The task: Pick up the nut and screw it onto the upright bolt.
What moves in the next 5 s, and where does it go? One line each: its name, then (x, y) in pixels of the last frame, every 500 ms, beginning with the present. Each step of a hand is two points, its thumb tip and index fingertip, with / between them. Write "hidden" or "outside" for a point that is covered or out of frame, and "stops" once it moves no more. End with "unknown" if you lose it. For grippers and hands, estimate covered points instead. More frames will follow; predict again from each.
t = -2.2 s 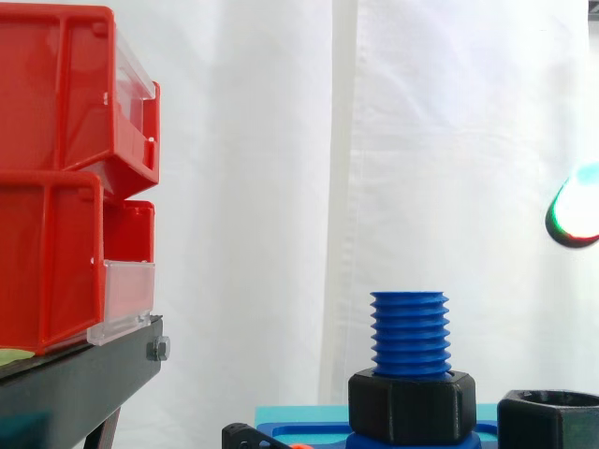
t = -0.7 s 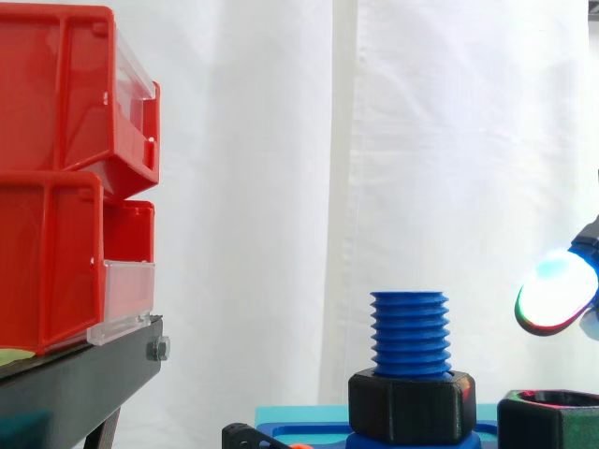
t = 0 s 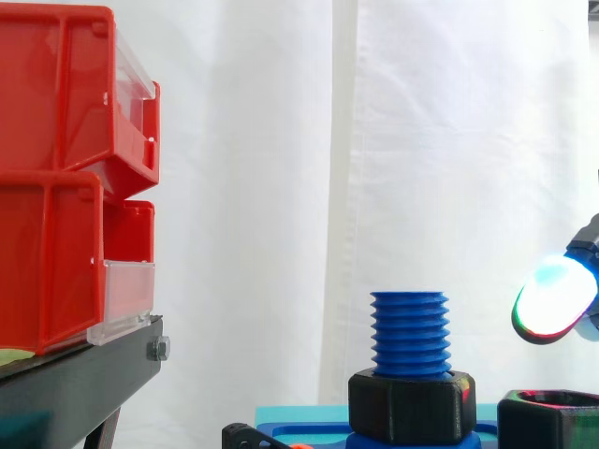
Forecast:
black hex nut: (561, 427) (561, 427) (561, 427) (561, 427) (561, 427) (561, 427) (562, 427) (565, 428) (568, 430) (572, 431) (577, 432)
five-fingered robot hand: (597, 290)/(533, 329) (597, 332)/(532, 372) (597, 350)/(522, 387) (597, 361)/(516, 397) (597, 359)/(512, 394) (597, 355)/(510, 391) (597, 359)/(512, 392) (597, 364)/(508, 393) (597, 376)/(501, 403) (597, 386)/(502, 410) (597, 394)/(504, 415)

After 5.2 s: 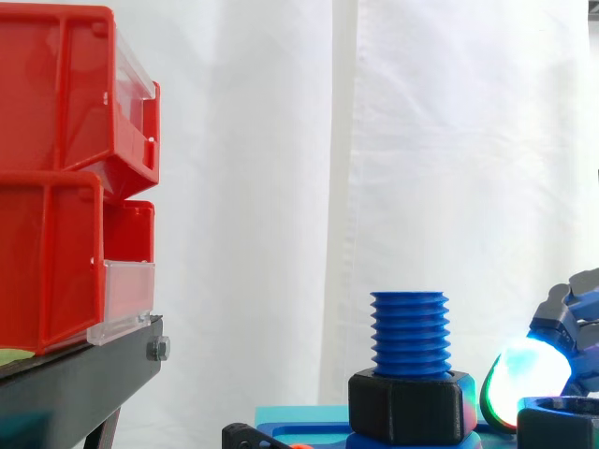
black hex nut: (578, 432) (580, 433) (590, 429) (597, 397) (556, 246) (484, 140) (439, 133) (415, 188) (414, 223) (410, 258) (411, 259)
five-fingered robot hand: (597, 398)/(505, 417) (597, 405)/(505, 421) (597, 404)/(511, 419) (597, 372)/(520, 388) (590, 217)/(478, 262) (510, 103)/(415, 162) (459, 98)/(375, 153) (434, 158)/(355, 200) (430, 196)/(357, 230) (424, 235)/(357, 261) (424, 233)/(357, 266)

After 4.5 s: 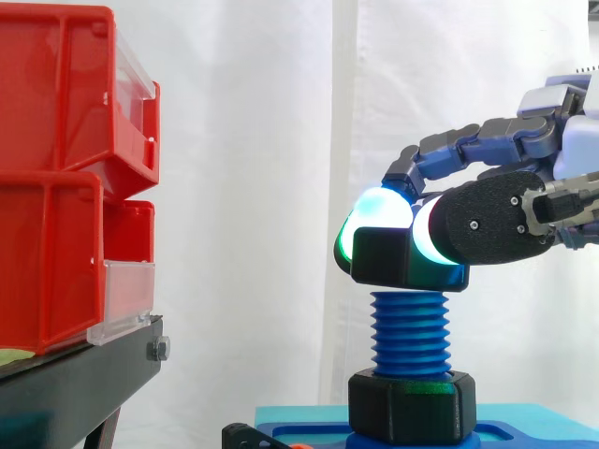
black hex nut: (410, 258) (411, 259) (414, 261) (414, 261) (414, 261) (413, 262) (411, 265) (407, 280) (404, 299) stops
five-fingered robot hand: (424, 235)/(357, 261) (424, 233)/(357, 266) (427, 231)/(358, 269) (427, 231)/(358, 270) (427, 231)/(358, 270) (426, 231)/(358, 273) (421, 233)/(356, 288) (416, 256)/(351, 315) (412, 289)/(346, 343) (409, 288)/(343, 341) (405, 287)/(333, 337)

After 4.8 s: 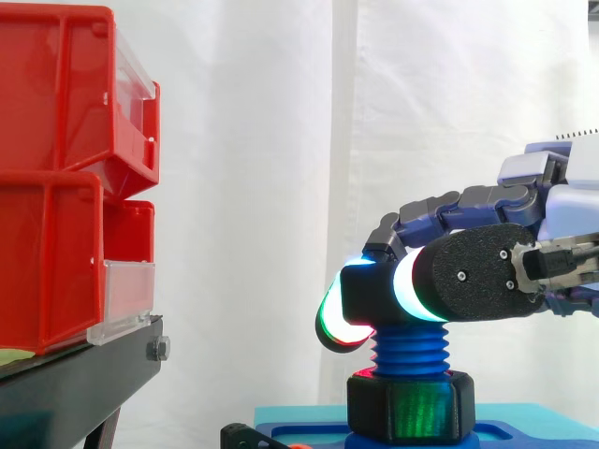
black hex nut: (402, 295) (406, 296) (408, 295) (409, 292) (409, 291) (411, 292) (415, 296) (415, 295) (414, 294) (418, 295) (421, 296)
five-fingered robot hand: (405, 285)/(339, 337) (404, 289)/(325, 337) (402, 264)/(312, 333) (398, 220)/(300, 325) (388, 171)/(289, 314) (384, 131)/(286, 315) (389, 122)/(291, 323) (385, 129)/(293, 324) (377, 140)/(297, 324) (367, 152)/(305, 327) (364, 159)/(311, 327)

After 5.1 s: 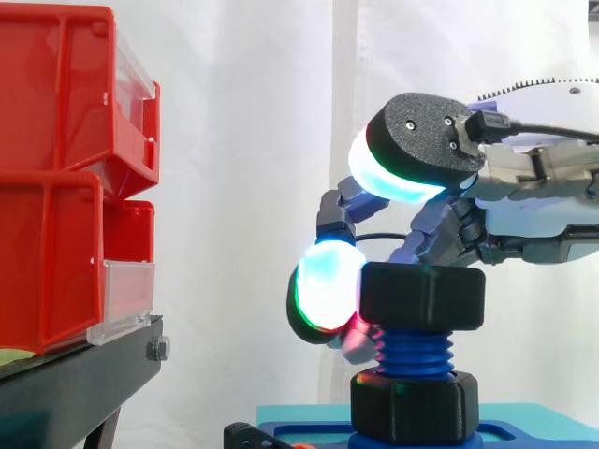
five-fingered robot hand: (361, 162)/(314, 327) (368, 135)/(328, 303) (379, 99)/(343, 274) (403, 35)/(341, 209) (409, 0)/(263, 121) (401, 6)/(236, 151) (417, 31)/(242, 192) (437, 49)/(253, 236) (443, 70)/(252, 233) (448, 91)/(251, 230) (449, 104)/(261, 244)

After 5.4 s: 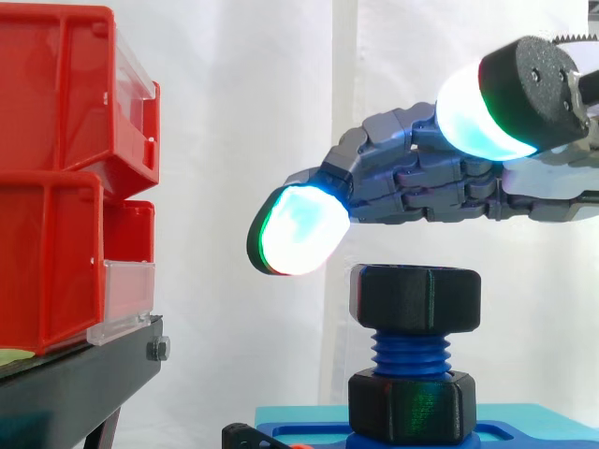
five-fingered robot hand: (449, 113)/(271, 258) (456, 154)/(291, 292) (453, 164)/(308, 302) (438, 179)/(336, 317) (431, 191)/(374, 328) (429, 188)/(377, 333) (410, 145)/(319, 275) (386, 92)/(247, 201) (404, 49)/(209, 204) (426, 84)/(222, 249) (428, 101)/(229, 264)

